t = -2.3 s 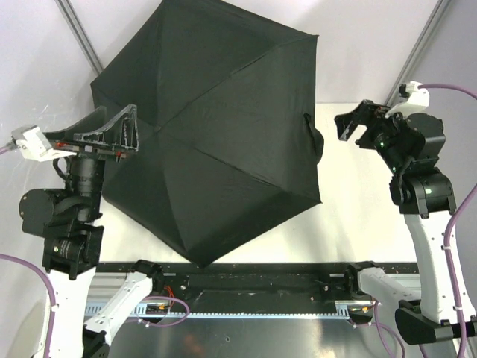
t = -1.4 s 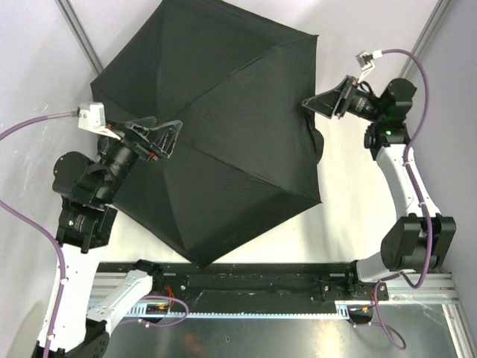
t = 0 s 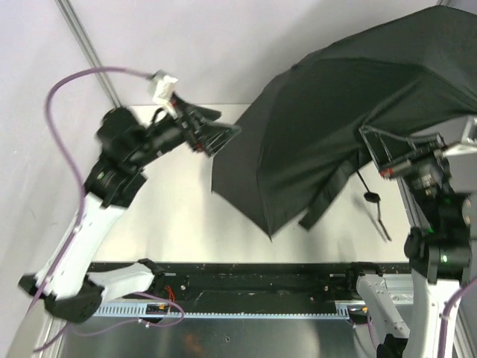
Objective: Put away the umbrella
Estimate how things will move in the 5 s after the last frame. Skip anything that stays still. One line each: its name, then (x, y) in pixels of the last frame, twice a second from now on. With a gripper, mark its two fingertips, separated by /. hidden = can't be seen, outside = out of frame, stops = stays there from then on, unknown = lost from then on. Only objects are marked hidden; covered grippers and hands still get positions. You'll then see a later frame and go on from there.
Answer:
black folding umbrella: (344, 123) (322, 110) (300, 97) (300, 97) (305, 109) (312, 121) (314, 121) (311, 112) (309, 102) (307, 102) (312, 91)
robot's left gripper: (222, 113)/(240, 127) (198, 148)/(218, 161) (181, 156)/(203, 157) (171, 184)/(194, 185) (193, 182)/(193, 182) (188, 167)/(188, 167) (190, 164)/(190, 164) (193, 165)/(193, 165) (154, 158)/(177, 170) (231, 188)/(246, 191) (283, 197)/(286, 198)
robot's right gripper: (363, 123)/(363, 123) (280, 113)/(280, 113) (256, 122)/(256, 122) (258, 115)/(258, 115) (241, 129)/(262, 129) (297, 183)/(323, 177) (300, 166)/(323, 169) (282, 146)/(289, 146) (285, 133)/(285, 133) (277, 137)/(277, 137) (277, 145)/(277, 145)

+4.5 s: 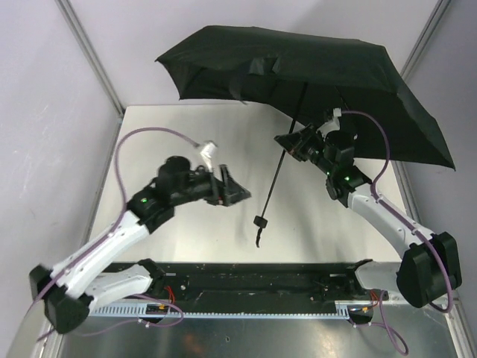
black folding umbrella: (306, 103) (312, 90) (310, 85) (312, 84) (312, 84) (310, 84) (310, 84) (309, 86) (308, 83) (311, 71) (299, 98)
robot's left gripper: (234, 190)/(250, 193) (284, 197)/(286, 198) (288, 198)/(288, 198) (298, 196)/(299, 196) (299, 203)/(299, 203) (299, 198)/(300, 198) (299, 195)/(299, 195) (289, 197)/(289, 197) (282, 193)/(286, 192) (282, 207)/(282, 207) (274, 173)/(274, 173)
robot's right gripper: (276, 138)/(277, 138) (277, 145)/(278, 146) (295, 114)/(300, 126) (306, 87)/(305, 100) (322, 67)/(321, 78) (314, 66)/(315, 71) (311, 69)/(311, 69) (301, 92)/(302, 93) (307, 87)/(307, 88) (308, 63)/(308, 65) (265, 147)/(266, 148)

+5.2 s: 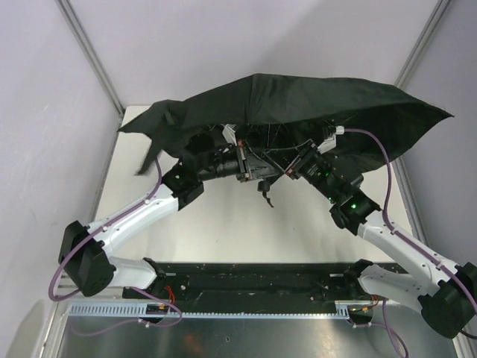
black folding umbrella: (285, 128) (281, 119) (297, 139) (306, 161) (308, 174) (307, 176) (301, 176) (295, 176) (286, 177) (270, 174) (247, 160)
robot's left gripper: (278, 171)/(278, 171) (269, 181)/(278, 179) (238, 201)/(241, 219) (181, 107)/(190, 135) (243, 145)/(260, 153) (220, 160)/(235, 167) (264, 148)/(267, 149) (249, 158)/(259, 169) (212, 149)/(225, 155) (243, 152)/(257, 152) (248, 141)/(250, 142)
robot's right gripper: (266, 151)/(267, 152) (269, 140)/(269, 141) (291, 124)/(292, 124) (286, 154)/(286, 150) (280, 163)/(280, 160) (280, 158)/(281, 155) (271, 161)/(271, 159) (269, 168)/(270, 165) (273, 169)/(273, 166) (269, 171)/(269, 168) (268, 178)/(273, 161)

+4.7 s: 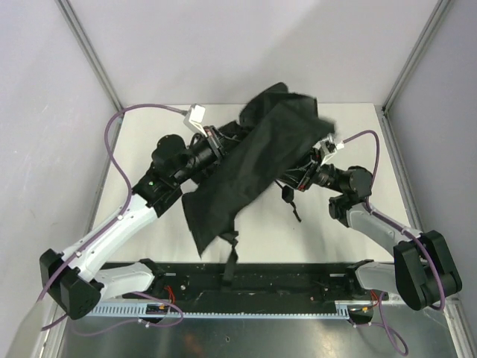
black folding umbrella: (252, 166) (243, 155) (242, 154) (246, 161) (255, 161) (268, 156) (269, 161) (272, 165) (285, 158) stops
robot's left gripper: (249, 144)/(251, 144) (241, 130)/(244, 130) (242, 138)/(245, 138) (243, 139)/(247, 139) (207, 124)/(224, 132) (259, 151)/(264, 153) (248, 155)/(262, 163) (243, 150)/(257, 160) (232, 151)/(248, 161) (278, 159)/(280, 160) (261, 149)/(271, 162)
robot's right gripper: (269, 171)/(269, 169) (267, 189)/(279, 171) (246, 179)/(267, 163) (247, 167)/(251, 164) (282, 160)/(285, 158) (277, 165)/(279, 163) (278, 175)/(279, 171) (276, 179)/(277, 175) (280, 165)/(283, 163) (275, 171)/(279, 169) (278, 172)/(281, 170)

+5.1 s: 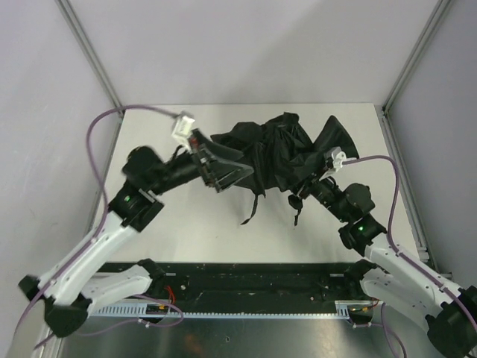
black folding umbrella: (283, 156) (278, 159) (272, 162) (264, 163) (251, 159) (243, 159) (242, 157) (238, 149) (237, 155) (235, 160) (232, 155)
robot's left gripper: (243, 153)/(253, 167) (245, 150)/(260, 152) (260, 146)/(273, 149) (269, 149)/(269, 149) (241, 136)/(241, 136) (238, 154)/(238, 154) (236, 149)/(236, 149) (230, 130)/(230, 130) (235, 142)/(235, 142) (232, 143)/(232, 143) (228, 137)/(228, 137)
robot's right gripper: (280, 170)/(284, 167) (274, 175)/(277, 172) (264, 180)/(267, 176) (264, 186)/(272, 177) (276, 211)/(290, 196) (270, 179)/(282, 164) (264, 176)/(264, 176) (248, 193)/(248, 193) (202, 195)/(202, 195) (228, 221)/(232, 203) (221, 195)/(236, 182)

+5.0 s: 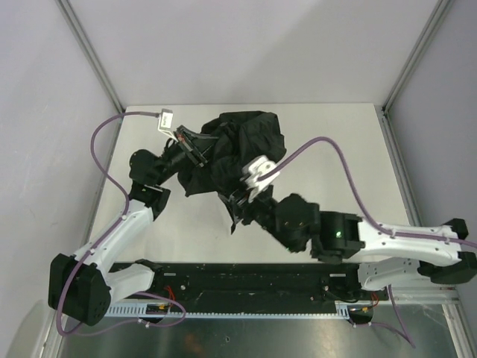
black folding umbrella: (232, 155) (228, 151) (230, 155) (225, 158) (226, 157) (228, 160) (230, 171) (230, 178) (230, 186) (232, 189) (234, 191)
robot's left gripper: (227, 137)/(227, 137) (223, 131)/(223, 131) (226, 137)/(226, 137) (223, 139)/(223, 139) (224, 139)/(224, 139) (227, 148)/(227, 148) (229, 157)/(229, 157) (228, 170)/(228, 170) (234, 181)/(234, 181) stops
robot's right gripper: (220, 192)/(232, 182) (181, 203)/(181, 203) (189, 232)/(198, 206) (239, 221)/(248, 192) (218, 184)/(235, 170) (185, 209)/(195, 195) (268, 214)/(279, 185) (257, 201)/(275, 178) (247, 210)/(253, 183) (246, 214)/(256, 188) (269, 219)/(278, 189)

